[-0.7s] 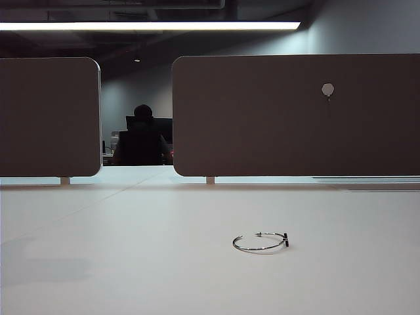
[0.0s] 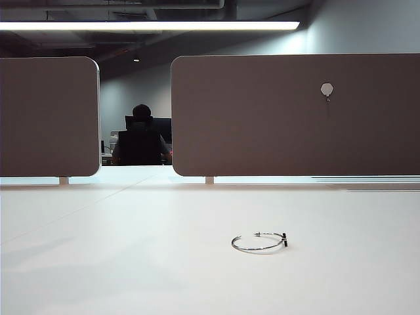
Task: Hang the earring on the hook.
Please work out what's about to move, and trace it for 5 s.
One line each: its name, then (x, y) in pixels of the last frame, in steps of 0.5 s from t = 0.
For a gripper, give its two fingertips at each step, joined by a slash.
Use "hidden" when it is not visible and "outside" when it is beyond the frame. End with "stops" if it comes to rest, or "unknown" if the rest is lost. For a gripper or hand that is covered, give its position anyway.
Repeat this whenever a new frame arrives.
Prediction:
silver hoop earring: (260, 242) (260, 242) (260, 242) (260, 242) (268, 242) (274, 230) (295, 119) (325, 32) (330, 79) (331, 96) (327, 107)
robot's left gripper: outside (34, 15)/outside (119, 83)/(161, 54) (96, 117)/(136, 102) (93, 120)/(131, 108) (93, 120)/(132, 107) (124, 25)/outside outside (185, 63)/(226, 51) (184, 64)/(224, 53) (184, 70)/(224, 59)
robot's right gripper: outside outside (278, 136)/(333, 158) (240, 222)/(299, 226) (285, 244)/(324, 240) (296, 238)/(300, 238) (274, 47)/(276, 47) (332, 28)/(334, 27) (344, 83)/(345, 82) (333, 98)/(334, 97) (332, 96)/(333, 95)

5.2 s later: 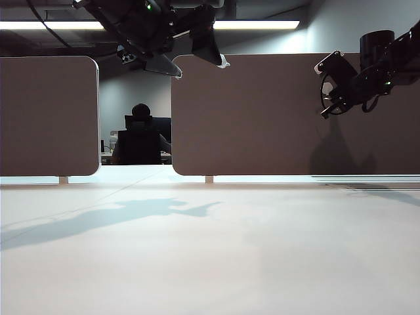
robot's left gripper: (184, 71)/(224, 60) (183, 75)/(223, 64) (183, 75)/(223, 65) (178, 70)/(219, 59) outside outside outside (17, 48)/(19, 46) (19, 146)/(22, 144) (16, 140)/(19, 138) outside
robot's right gripper: (332, 102)/(333, 101) (325, 106)/(336, 98) (326, 105)/(335, 99) (339, 99)/(345, 97) (300, 56)/(301, 55) outside outside outside outside outside outside

